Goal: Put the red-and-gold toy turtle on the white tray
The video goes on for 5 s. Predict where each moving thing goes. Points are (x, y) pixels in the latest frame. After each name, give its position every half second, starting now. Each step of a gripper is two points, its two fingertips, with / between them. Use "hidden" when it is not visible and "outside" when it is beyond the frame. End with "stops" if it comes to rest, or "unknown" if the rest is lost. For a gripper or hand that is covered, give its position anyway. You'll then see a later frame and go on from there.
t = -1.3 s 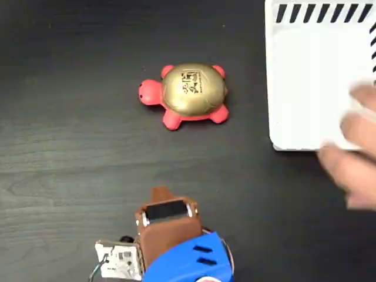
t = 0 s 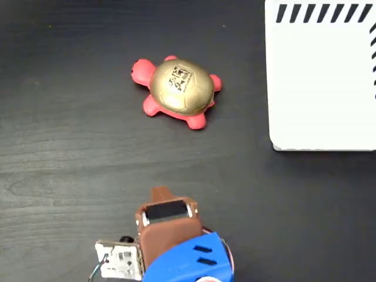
robot gripper: (159, 189)/(161, 193) (159, 189)/(161, 193) (159, 189)/(161, 193) (159, 189)/(161, 193) (159, 189)/(161, 193) (159, 189)/(161, 193) (159, 189)/(161, 193) (158, 189)/(160, 193) (159, 186)/(161, 191) (171, 165)/(172, 171) (197, 119)/(196, 128)

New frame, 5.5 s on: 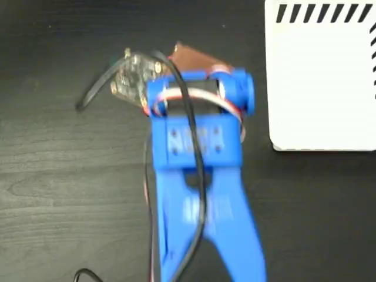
red-and-gold toy turtle: hidden hidden hidden (178, 91) (178, 91) (179, 91) (179, 90) hidden (289, 26) (334, 37) (331, 60)
robot gripper: (196, 78)/(187, 105) (184, 54)/(172, 101) (180, 56)/(170, 108) (179, 58)/(169, 114) (184, 58)/(172, 116) (185, 62)/(174, 113) (188, 53)/(177, 99) (220, 18)/(209, 62) (297, 6)/(287, 48) (341, 16)/(336, 61) (338, 37)/(335, 83)

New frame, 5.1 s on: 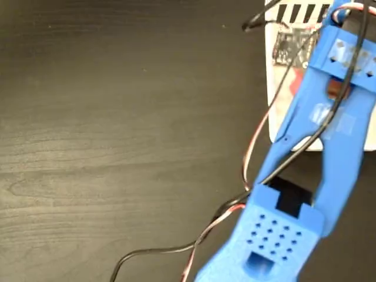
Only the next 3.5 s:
robot gripper: (337, 42)/(335, 89) (337, 34)/(337, 96) (349, 29)/(342, 99) (332, 10)/(324, 43) (219, 50)/(215, 64) (174, 128)/(175, 135) (175, 178)/(176, 183) (173, 186)/(175, 191)

